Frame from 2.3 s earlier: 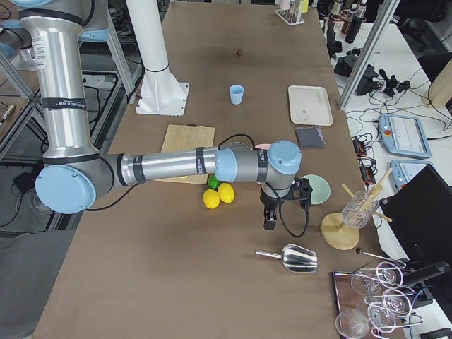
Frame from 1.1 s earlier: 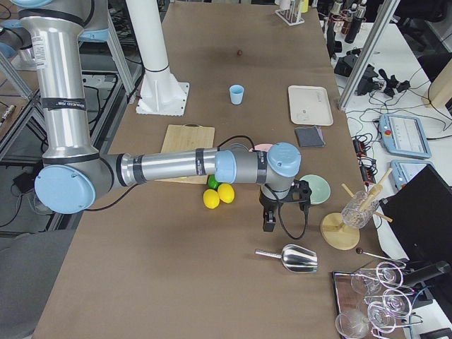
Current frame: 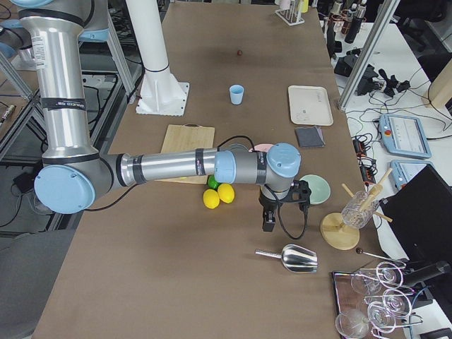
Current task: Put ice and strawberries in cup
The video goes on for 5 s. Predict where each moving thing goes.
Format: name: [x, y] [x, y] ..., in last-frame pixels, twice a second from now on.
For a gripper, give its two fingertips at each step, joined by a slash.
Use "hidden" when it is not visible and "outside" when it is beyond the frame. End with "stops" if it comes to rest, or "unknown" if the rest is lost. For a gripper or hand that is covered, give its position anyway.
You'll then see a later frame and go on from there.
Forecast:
robot's right gripper: [266, 203]/[266, 227] [269, 193]/[271, 217] [281, 160]/[286, 180] [277, 147]/[281, 164] [275, 152]/[279, 168] [272, 154]/[276, 170] [271, 156]/[275, 169] [272, 158]/[276, 171] [273, 159]/[276, 171] [271, 160]/[273, 171] [271, 163]/[272, 168]

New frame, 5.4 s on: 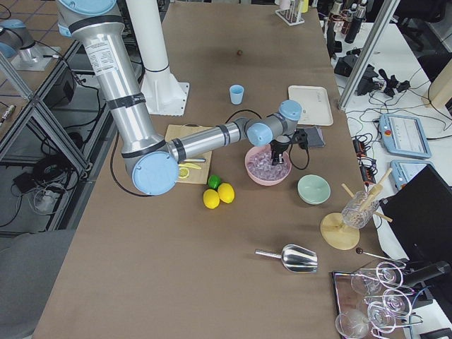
clear ice cube: [278, 162] [266, 138] [253, 114] [240, 89] hidden hidden hidden hidden hidden hidden hidden
robot's right gripper: [274, 159]/[275, 163] [278, 142]/[279, 146] [264, 95]/[264, 99] [241, 83]/[241, 86] [237, 85]/[237, 89] [242, 76]/[241, 89] [261, 91]/[263, 108] [261, 144]/[271, 159] [265, 157]/[276, 170] [261, 158]/[272, 171] [259, 159]/[268, 171]

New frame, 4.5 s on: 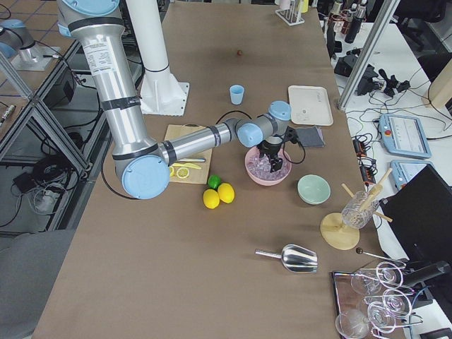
clear ice cube: [273, 170] [273, 170] [272, 168] [272, 165] [275, 144] [274, 112] [246, 90] [237, 90] hidden hidden hidden
robot's right gripper: [261, 158]/[271, 171] [259, 159]/[268, 171] [259, 164]/[264, 171] [260, 164]/[263, 168] [269, 149]/[272, 153] [268, 105]/[270, 109] [245, 86]/[246, 90] [235, 86]/[234, 90] [237, 80]/[237, 85] [242, 73]/[242, 86] [260, 94]/[265, 109]

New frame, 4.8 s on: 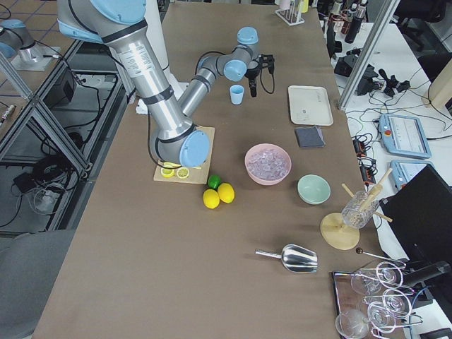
robot's right gripper: [253, 82]/[254, 96] [267, 117]/[277, 132] [274, 141]/[282, 156] [280, 150]/[275, 165] [277, 150]/[267, 161] [272, 151]/[263, 161] [267, 156]/[260, 163] [265, 154]/[258, 162] [266, 155]/[259, 162] stops

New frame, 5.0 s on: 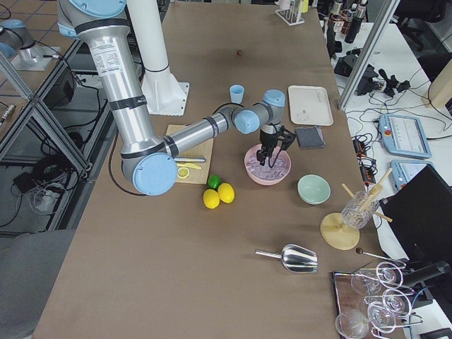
clear ice cube: [260, 164] [260, 164] [260, 164] [260, 163] [262, 156] [260, 141] [248, 117] [237, 93] [234, 86] [236, 89] hidden
robot's right gripper: [269, 157]/[262, 165] [267, 158]/[260, 165] [266, 160]/[260, 167] [265, 161]/[261, 165] [267, 156]/[264, 160] [271, 128]/[269, 134] [259, 85]/[258, 90] [237, 79]/[237, 84] [235, 82]/[234, 87] [239, 84]/[238, 89] [242, 73]/[240, 87]

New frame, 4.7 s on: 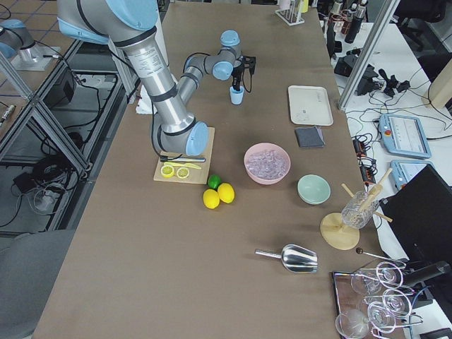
red strawberry: hidden hidden hidden [239, 52] [239, 52] [239, 52] [241, 51] [242, 50] [247, 51] [255, 58] hidden
robot's left gripper: outside/[275, 3] outside/[277, 5] [273, 16]/[271, 21] [253, 27]/[250, 33] [243, 40]/[239, 47] [240, 46]/[236, 53] [240, 52]/[237, 57] [241, 52]/[240, 55] [253, 50]/[252, 52] [256, 66]/[255, 67] [244, 83]/[243, 84]
robot's right gripper: [240, 81]/[238, 90] [246, 71]/[244, 86] [263, 79]/[262, 95] [271, 94]/[270, 111] [271, 96]/[270, 114] stops

